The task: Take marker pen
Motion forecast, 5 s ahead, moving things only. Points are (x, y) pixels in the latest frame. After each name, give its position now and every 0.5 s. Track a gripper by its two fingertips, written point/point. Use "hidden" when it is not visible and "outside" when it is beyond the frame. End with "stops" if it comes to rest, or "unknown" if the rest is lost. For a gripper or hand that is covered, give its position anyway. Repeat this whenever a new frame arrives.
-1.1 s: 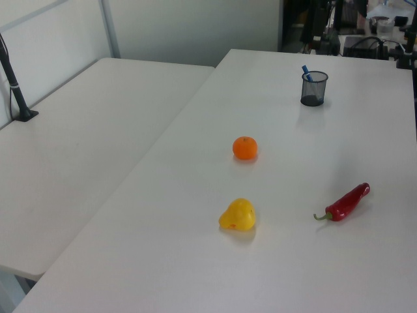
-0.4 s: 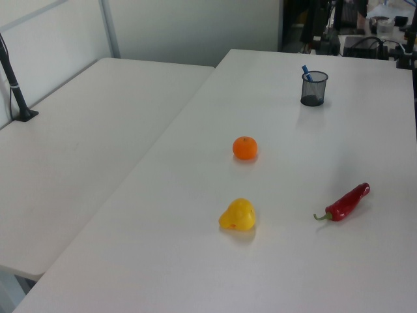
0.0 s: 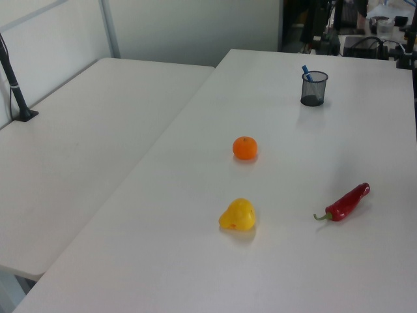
blue and white marker pen: (313, 84) (313, 84) (313, 84) (313, 84) (313, 84) (313, 84) (313, 84) (314, 84) (316, 78) (317, 68) (325, 30)
gripper: (319, 38)/(315, 49) (321, 35)/(316, 46) (321, 15)/(312, 25) (322, 13)/(309, 24) (315, 28)/(302, 39) (311, 46)/(298, 57) (309, 59)/(299, 68) (309, 65)/(303, 72) (307, 69)/(305, 71) (306, 55)/(304, 57) (319, 7)/(317, 9)

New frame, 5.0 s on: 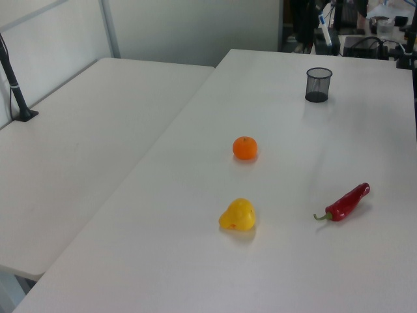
blue and white marker pen: (325, 30) (329, 33) (323, 73) (315, 120) (309, 145) (304, 153) (301, 157) stops
gripper: (319, 7)/(317, 9) (321, 10)/(319, 11) (310, 50)/(309, 52) (298, 108)/(297, 110) (289, 137)/(289, 140) (283, 147)/(282, 150) (281, 145)/(278, 157) (285, 121)/(280, 136) (323, 62)/(317, 75) (340, 47)/(335, 56) (322, 45)/(316, 53)

